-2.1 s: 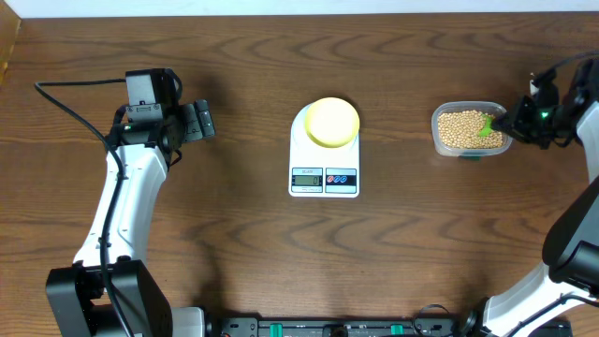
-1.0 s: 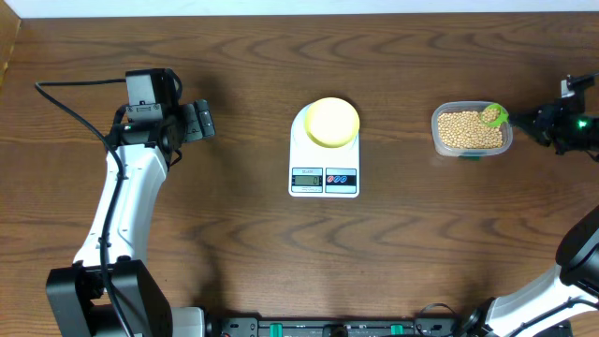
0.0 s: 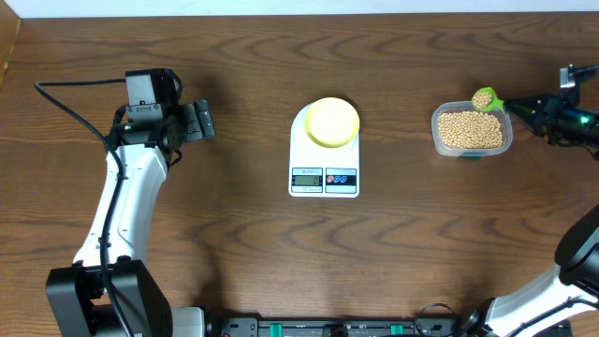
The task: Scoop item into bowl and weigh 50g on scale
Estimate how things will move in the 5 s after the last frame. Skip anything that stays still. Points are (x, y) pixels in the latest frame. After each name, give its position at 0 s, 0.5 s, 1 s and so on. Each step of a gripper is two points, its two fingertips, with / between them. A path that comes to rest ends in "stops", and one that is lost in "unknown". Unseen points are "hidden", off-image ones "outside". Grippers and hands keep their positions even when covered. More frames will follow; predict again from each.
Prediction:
green plastic scoop: (490, 100) (462, 90) (428, 82) (382, 83) (351, 94) (342, 104) (335, 112) (338, 109) (339, 104) (334, 107) (325, 109)
robot's right gripper: (506, 103)/(506, 104) (479, 89)/(480, 90) (441, 78)/(441, 79) (391, 78)/(392, 79) (354, 90)/(355, 91) (349, 98)/(349, 98) (346, 107)/(346, 107) (350, 105)/(350, 105) (346, 103)/(346, 103) (340, 107)/(340, 107) (328, 114)/(328, 114)

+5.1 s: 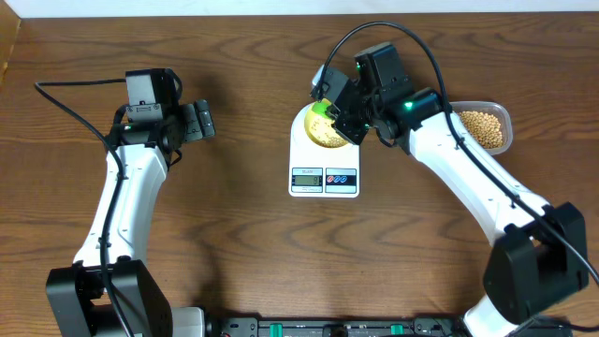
green plastic scoop: (323, 110) hidden (331, 89) (384, 86) (453, 109) (498, 124) (503, 130) (491, 131) (488, 130) stops
robot's right gripper: (329, 112)/(329, 112) (329, 105)/(329, 105) (340, 94)/(340, 94) (401, 82)/(401, 82) (468, 104)/(468, 104) (518, 115)/(518, 115) (513, 123)/(513, 123) (496, 123)/(496, 123) (494, 122)/(494, 122) (497, 118)/(497, 118) (493, 129)/(493, 129)

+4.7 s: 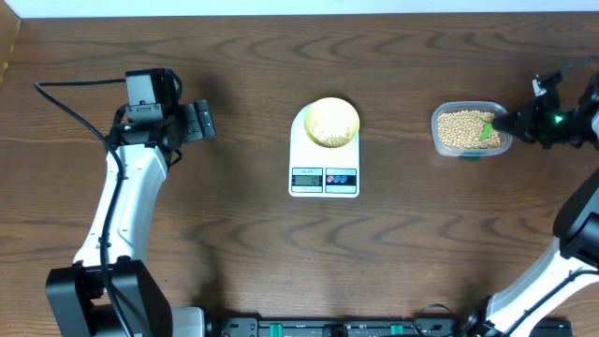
green plastic scoop: (487, 128) (488, 125) (489, 123) (490, 120) (491, 116) (488, 112) (472, 107) (442, 98) (409, 90) (375, 86) (343, 98)
robot's right gripper: (495, 124)/(495, 124) (492, 126)/(492, 126) (492, 123)/(492, 123) (508, 120)/(508, 120) (508, 115)/(508, 115) (504, 112)/(504, 112) (484, 106)/(484, 106) (453, 93)/(453, 93) (423, 80)/(423, 80) (383, 82)/(383, 82) (353, 93)/(353, 93)

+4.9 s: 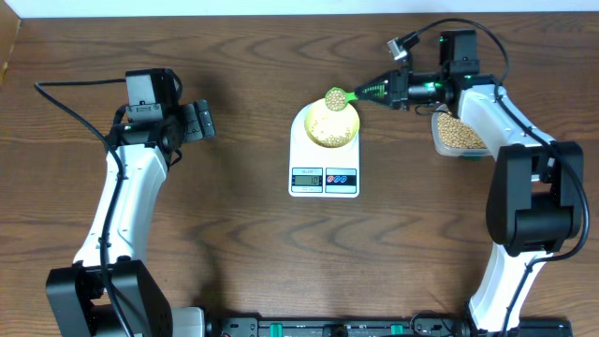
green plastic scoop: (345, 97) (334, 102) (331, 102) (328, 110) (333, 99) (333, 100) (333, 100) (333, 100) (323, 102) hidden (348, 86)
robot's right gripper: (356, 92)/(356, 92) (346, 96)/(346, 96) (344, 96)/(344, 96) (341, 103)/(341, 103) (342, 95)/(342, 95) (340, 98)/(340, 98) (340, 98)/(340, 98) (341, 98)/(341, 98) (329, 104)/(329, 104) (321, 109)/(321, 109) (346, 88)/(346, 88)

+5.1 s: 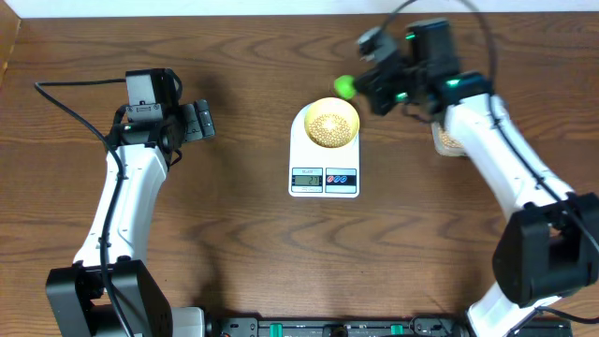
green plastic scoop: (348, 86) (439, 93) (466, 112) (486, 128) (476, 125) (476, 124) (482, 121) (485, 119) (484, 116) (473, 105) (452, 90)
robot's right gripper: (363, 82)/(363, 82) (451, 88)/(451, 88) (498, 112)/(498, 112) (493, 123)/(493, 123) (478, 122)/(478, 122) (482, 121)/(482, 121) (500, 122)/(500, 122) (499, 117)/(499, 117) (499, 114)/(499, 115) (486, 104)/(486, 104) (461, 87)/(461, 87)

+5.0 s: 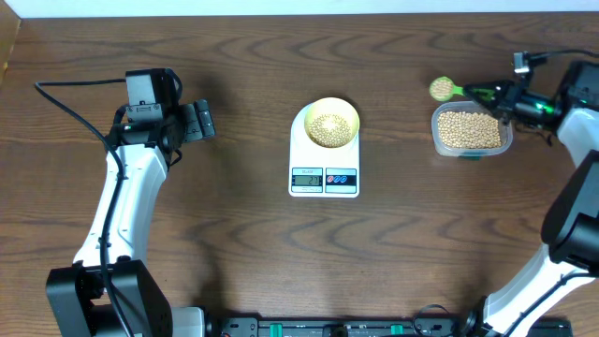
green plastic scoop: (452, 90) (408, 80) (362, 89) (336, 97) (332, 100) (343, 96) (328, 102) (327, 102) (321, 106) (319, 106) (334, 87)
robot's right gripper: (461, 87)/(461, 87) (418, 76)/(418, 76) (369, 86)/(369, 86) (348, 92)/(348, 92) (344, 98)/(344, 98) (355, 92)/(355, 92) (338, 100)/(338, 100) (335, 103)/(335, 103) (332, 105)/(332, 105) (323, 111)/(323, 111) (337, 89)/(337, 89)

